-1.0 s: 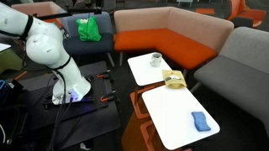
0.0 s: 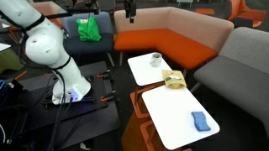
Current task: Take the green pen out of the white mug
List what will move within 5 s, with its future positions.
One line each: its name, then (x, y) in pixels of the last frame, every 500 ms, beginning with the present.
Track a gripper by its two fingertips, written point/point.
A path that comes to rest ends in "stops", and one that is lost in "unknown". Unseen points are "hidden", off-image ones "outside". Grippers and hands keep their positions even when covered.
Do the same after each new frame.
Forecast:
gripper: (132, 22)/(128, 18) (152, 37)/(144, 33) (155, 44)/(146, 41) (155, 44)/(146, 41) (157, 48)/(147, 46) (156, 52)/(151, 51) (157, 54)/(153, 53) (158, 55)/(154, 54) (158, 57)/(154, 56) (157, 59)/(154, 58) (156, 57)/(154, 57)

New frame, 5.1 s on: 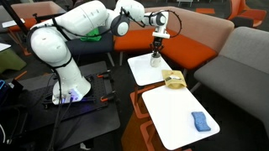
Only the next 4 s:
green pen: (156, 55) (161, 48) (170, 52) (169, 57) (163, 62) (155, 67) (148, 71) (146, 73) (144, 74)
gripper: (156, 55)/(154, 55) (162, 49)/(160, 48) (172, 53)/(171, 52) (168, 59)/(167, 58) (163, 62)/(162, 61) (152, 68)/(151, 67) (147, 71)/(146, 70) (143, 70)/(142, 69) (144, 72)/(141, 70)

